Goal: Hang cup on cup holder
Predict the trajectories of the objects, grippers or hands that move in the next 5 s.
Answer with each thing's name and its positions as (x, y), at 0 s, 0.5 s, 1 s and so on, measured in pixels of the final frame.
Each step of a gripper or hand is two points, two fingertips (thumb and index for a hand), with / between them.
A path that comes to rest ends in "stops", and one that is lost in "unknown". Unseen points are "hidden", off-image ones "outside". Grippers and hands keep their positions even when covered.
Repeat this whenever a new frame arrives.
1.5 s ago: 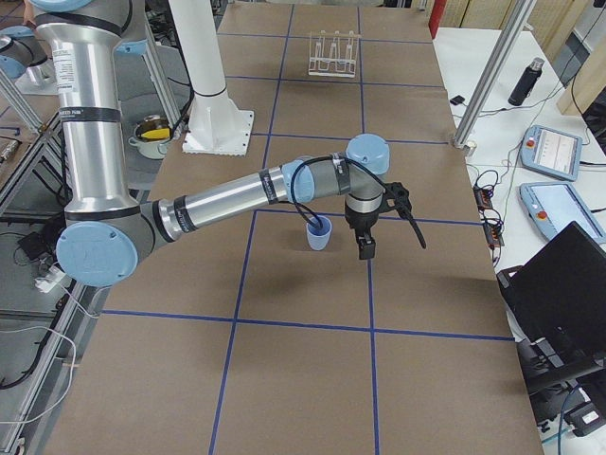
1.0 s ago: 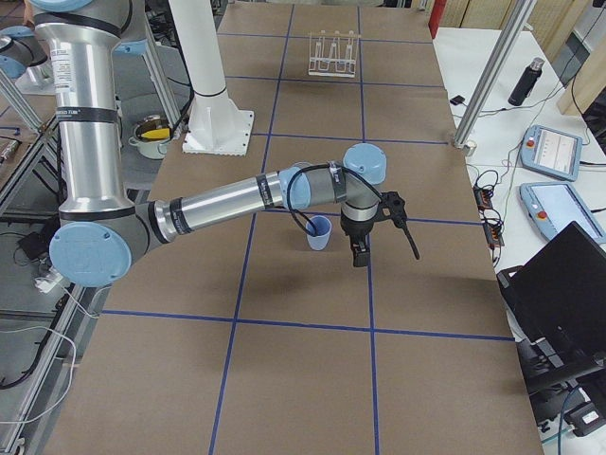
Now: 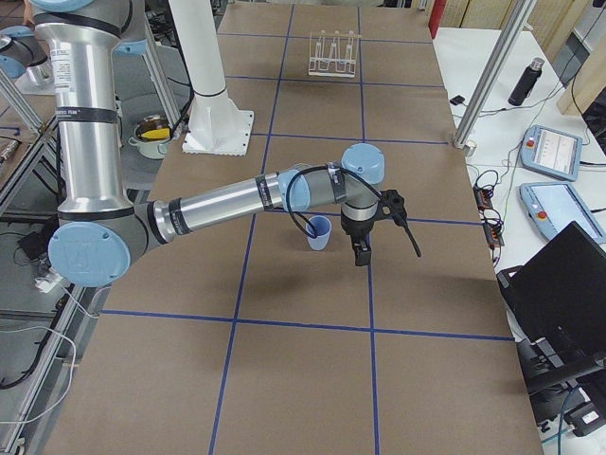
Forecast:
light blue cup: (319, 233) (319, 233) (319, 233) (319, 233) (319, 233) (319, 233) (319, 233) (317, 226) (316, 204) (320, 172) (324, 141)
robot's left gripper: outside outside outside outside outside outside outside outside outside outside (352, 18)/(351, 18)
robot's right gripper: (350, 235)/(359, 263) (349, 232)/(358, 261) (346, 229)/(356, 257) (338, 222)/(348, 248) (330, 224)/(340, 248) (326, 225)/(336, 248) (323, 231)/(332, 251) (323, 231)/(324, 236) (323, 215)/(323, 216) (328, 191)/(328, 192) (329, 156)/(329, 157)

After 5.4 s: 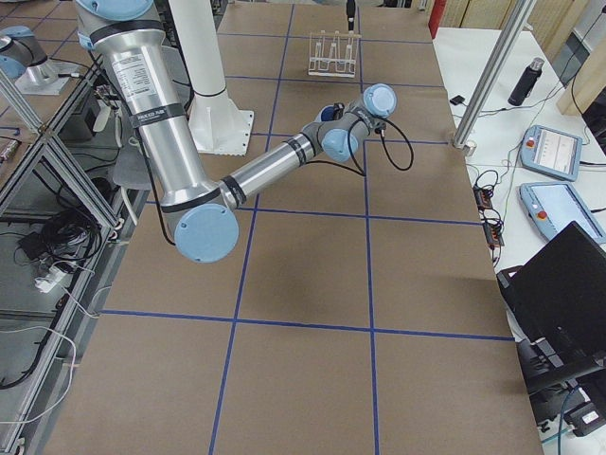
light blue cup: (327, 117) (328, 110) (329, 99) (329, 80) (328, 66) (326, 52) (324, 47) (322, 44) (321, 42) (322, 42) (340, 38)
person's hand: outside outside (27, 30)/(40, 36) (27, 30)/(42, 37) (27, 30)/(42, 37) (27, 30)/(42, 37) (27, 30)/(42, 37) (27, 30)/(42, 37) (27, 28)/(42, 34) (27, 19)/(44, 24) (27, 17)/(43, 22)
robot's left gripper: (350, 35)/(350, 34) (341, 57)/(342, 57) (340, 61)/(341, 60) (339, 64)/(344, 58) (335, 62)/(341, 46) (325, 57)/(332, 36) (325, 53)/(333, 30) (321, 53)/(328, 30) (319, 51)/(326, 29) (319, 49)/(325, 31) (335, 52)/(338, 35)
robot's right gripper: (330, 128)/(330, 129) (330, 122)/(331, 123) (334, 119)/(334, 120) (329, 93)/(329, 94) (324, 72)/(324, 74) (322, 61)/(321, 62) (316, 56)/(316, 57) (317, 55)/(316, 56) (315, 54)/(315, 55) (325, 49)/(317, 61) (338, 69)/(331, 94)

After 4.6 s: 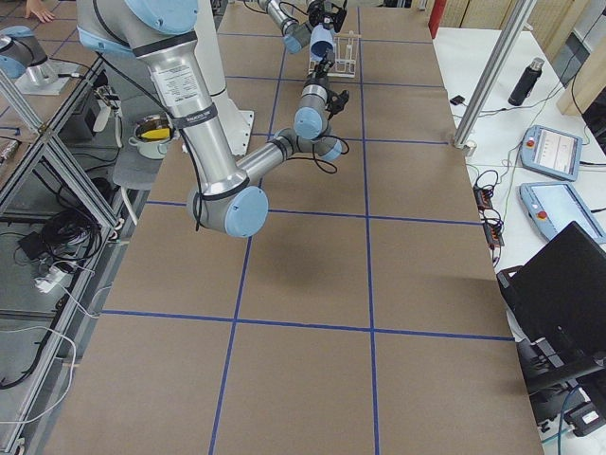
light blue cup: (322, 42) (342, 37) (362, 33) (372, 27) (372, 19) (371, 13) (363, 22) (355, 31) (351, 39) (351, 45) (351, 50)
robot's left gripper: (319, 49)/(325, 31) (337, 52)/(341, 36) (368, 33)/(371, 25) (375, 17)/(379, 15) (380, 9)/(381, 13) (371, 4)/(372, 11) (362, 12)/(363, 19) (354, 26)/(355, 33) (353, 29)/(354, 37) (353, 36)/(354, 44) (353, 36)/(354, 45)
robot's right gripper: (327, 49)/(318, 62) (338, 74)/(333, 99) (354, 125)/(357, 153) (372, 173)/(379, 202) (383, 211)/(392, 241) (386, 240)/(395, 270) (380, 235)/(392, 263) (376, 225)/(389, 252) stops

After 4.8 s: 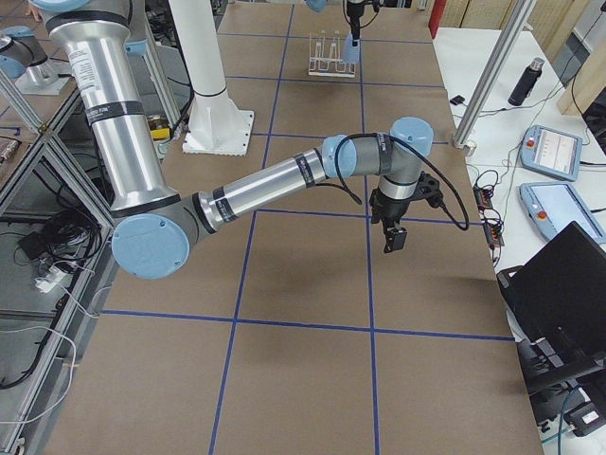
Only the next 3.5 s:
person's hand: (27, 14)/(39, 22) (23, 12)/(33, 20) (18, 10)/(26, 18) (13, 9)/(20, 16) stops
robot's left gripper: (353, 39)/(355, 47) (353, 27)/(353, 36) (351, 7)/(347, 18) outside/(347, 4) stops
robot's right gripper: (375, 224)/(387, 251) (375, 224)/(387, 250) (371, 227)/(383, 254) (366, 231)/(377, 259) (357, 233)/(367, 261) (349, 233)/(359, 262) stops

